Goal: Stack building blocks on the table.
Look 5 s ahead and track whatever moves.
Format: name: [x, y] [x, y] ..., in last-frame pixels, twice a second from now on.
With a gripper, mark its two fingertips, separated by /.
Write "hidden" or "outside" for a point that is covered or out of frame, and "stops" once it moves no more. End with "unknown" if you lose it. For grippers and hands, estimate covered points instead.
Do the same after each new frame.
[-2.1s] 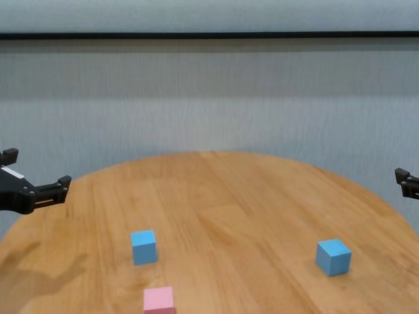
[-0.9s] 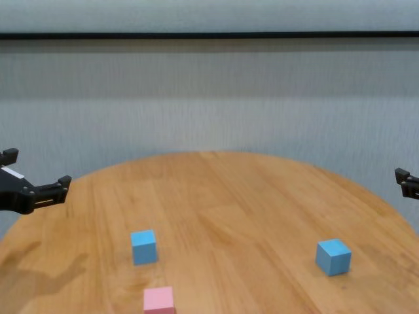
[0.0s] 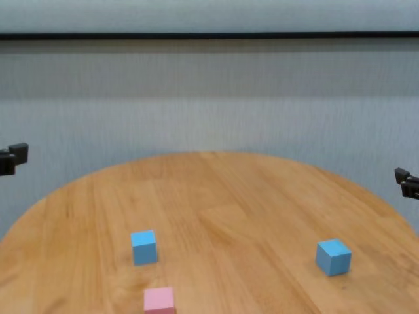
robot's left gripper: outside/[30, 143] [29, 117]/[74, 143] [89, 126]/[128, 154] [114, 158]/[149, 192] [134, 197]/[165, 238] [146, 225]/[176, 270] [154, 236]/[184, 280] [159, 246]/[190, 289] [160, 250]/[190, 292] [158, 254]/[188, 294] [157, 256]/[188, 293]

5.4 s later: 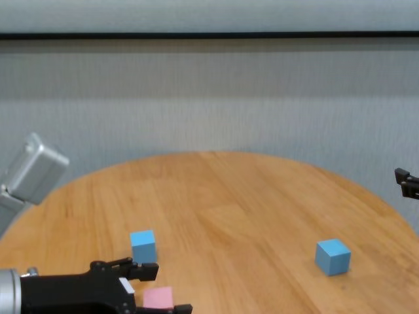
pink cube: [159, 305] [159, 305] [159, 305] [159, 305] [161, 303] [163, 297] [163, 243] [184, 185] [210, 184] [221, 197] [229, 210]
robot's left gripper: [158, 260]/[188, 298] [156, 267]/[186, 305] [154, 271]/[184, 309] [157, 276]/[181, 308] [160, 282]/[175, 303] [160, 276]/[172, 292] [163, 221]/[177, 234] [179, 167]/[195, 177] [205, 164]/[221, 175] [224, 179]/[240, 189] [224, 195]/[240, 204]

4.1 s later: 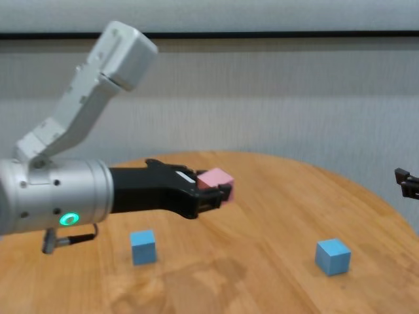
pink cube: [215, 187] [223, 200] [230, 213] [230, 232] [231, 239] [231, 241] [230, 243] stops
robot's left gripper: [210, 167]/[226, 178] [226, 182]/[242, 192] [223, 199]/[239, 207] [221, 215]/[237, 224] [223, 222]/[238, 231] [220, 223]/[239, 235] [211, 213]/[242, 233] [176, 200]/[214, 223] [112, 188]/[152, 213] [69, 174]/[111, 201] [68, 173]/[110, 201]
robot's right gripper: [394, 171]/outside [394, 171]/outside [394, 171]/outside [394, 171]/outside [394, 171]/outside [394, 171]/outside [394, 171]/outside [394, 171]/outside [394, 171]/outside [392, 171]/outside [375, 181]/outside

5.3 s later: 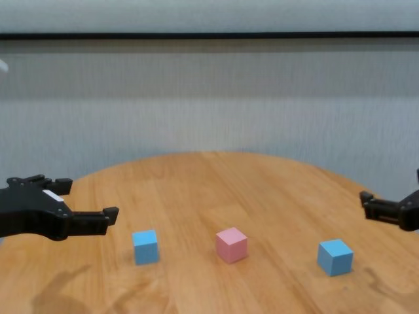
robot's right gripper: [361, 192]/[414, 175] [346, 206]/[401, 199] [334, 216]/[389, 212] [323, 229]/[377, 223] [317, 244]/[371, 237] [309, 253]/[362, 246] [306, 256]/[358, 250] [299, 256]/[350, 249] [294, 255]/[344, 248] [295, 256]/[345, 249] [299, 255]/[341, 249]

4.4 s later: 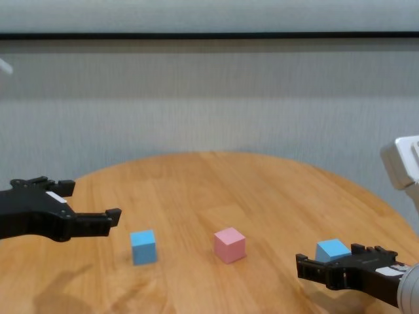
blue cube: [333, 256] [332, 257] [331, 257] [329, 258] [319, 203] [289, 179] [270, 175] [260, 180] [257, 174] [240, 180] [230, 189]
robot's right gripper: [294, 256]/[344, 249] [298, 255]/[342, 249] [306, 253]/[335, 249] [311, 244]/[331, 242] [300, 200]/[319, 197] [274, 166]/[291, 163] [254, 171]/[269, 167] [246, 172]/[262, 168] [241, 168]/[257, 164] [227, 172]/[243, 167] [212, 185]/[228, 179]

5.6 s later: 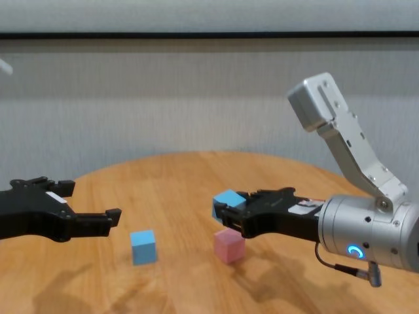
blue cube: [229, 207] [230, 212] [231, 218] [231, 224] stops
robot's left gripper: [72, 177]/[114, 204] [72, 177]/[114, 204] [72, 177]/[114, 204] [72, 177]/[114, 204] [72, 177]/[114, 204] [72, 177]/[114, 204] [72, 177]/[114, 204] [72, 177]/[114, 203] [72, 174]/[114, 201] [75, 152]/[116, 182] [85, 153]/[117, 184]
robot's right gripper: [214, 204]/[230, 197] [218, 211]/[234, 204] [217, 217]/[233, 210] [217, 222]/[232, 215] [215, 221]/[232, 214] [213, 210]/[239, 200] [226, 165]/[265, 153] [265, 129]/[310, 117] [283, 133]/[329, 120] stops

